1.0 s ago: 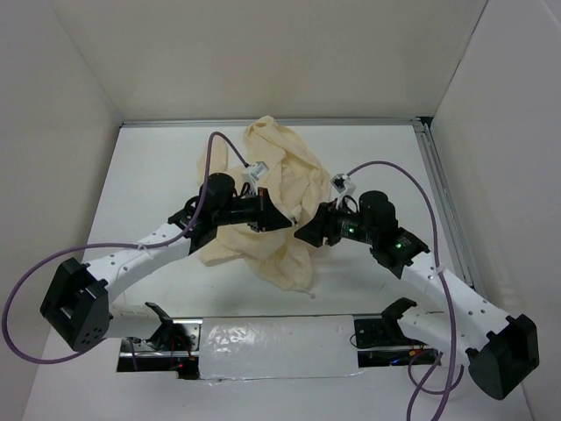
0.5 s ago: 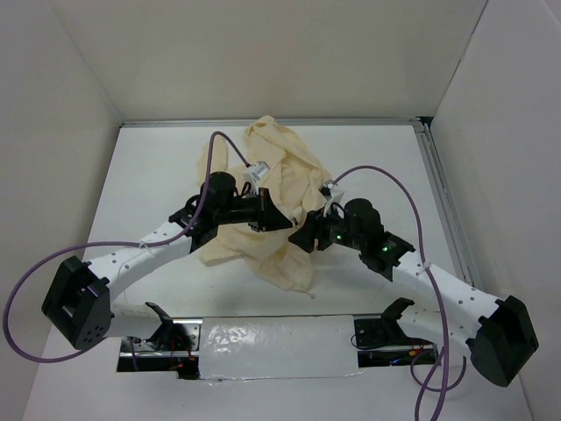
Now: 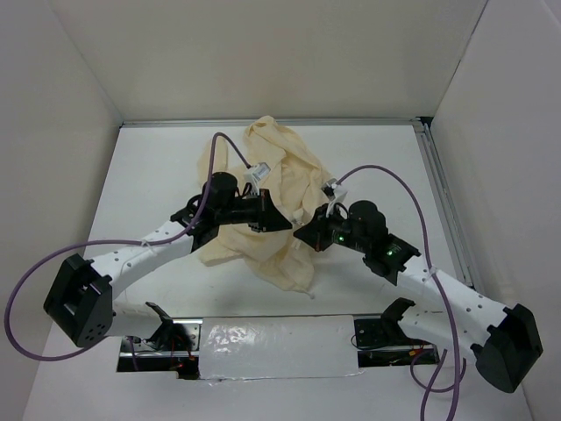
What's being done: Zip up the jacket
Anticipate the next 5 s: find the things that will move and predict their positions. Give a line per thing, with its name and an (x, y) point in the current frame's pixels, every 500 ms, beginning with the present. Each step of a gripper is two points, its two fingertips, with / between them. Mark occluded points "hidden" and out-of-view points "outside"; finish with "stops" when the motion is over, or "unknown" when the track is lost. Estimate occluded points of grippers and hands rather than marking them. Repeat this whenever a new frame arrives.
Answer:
robot's left gripper: (291, 224)/(291, 224) (294, 224)/(294, 224) (295, 225)/(295, 225) (290, 231)/(290, 231) (281, 233)/(294, 245) (285, 219)/(304, 237) (286, 197)/(304, 209) (288, 200)/(288, 200) (290, 209)/(290, 209) (281, 224)/(281, 224) (273, 283)/(273, 283)
robot's right gripper: (294, 232)/(294, 232) (290, 221)/(290, 221) (292, 213)/(292, 213) (291, 220)/(291, 220) (293, 214)/(293, 214) (289, 212)/(289, 212) (283, 198)/(283, 198) (284, 198)/(284, 198) (288, 193)/(288, 193) (294, 172)/(294, 172) (289, 125)/(289, 125)

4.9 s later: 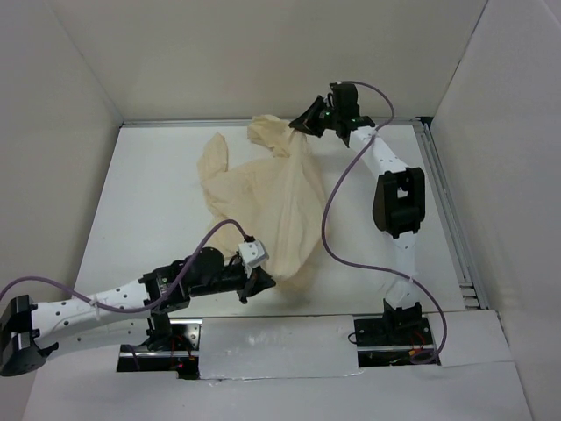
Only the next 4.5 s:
cream jacket: (265, 205) (266, 210) (266, 213) (266, 213) (266, 213) (272, 197) (277, 163) (261, 212) (273, 247) (273, 248)
robot's left gripper: (276, 282)/(276, 282) (273, 288)/(274, 289) (246, 234)/(270, 237) (227, 168)/(250, 170) (239, 179)/(246, 182) (229, 154)/(229, 154) (173, 103)/(173, 103) (189, 95)/(189, 95) (207, 182)/(219, 181) (186, 148)/(211, 144)
robot's right gripper: (291, 126)/(291, 126) (280, 129)/(283, 131) (306, 158)/(323, 162) (318, 165)/(336, 169) (312, 170)/(323, 173) (325, 166)/(325, 166) (409, 100)/(409, 100) (377, 94)/(377, 94) (319, 175)/(337, 179) (343, 146)/(369, 158)

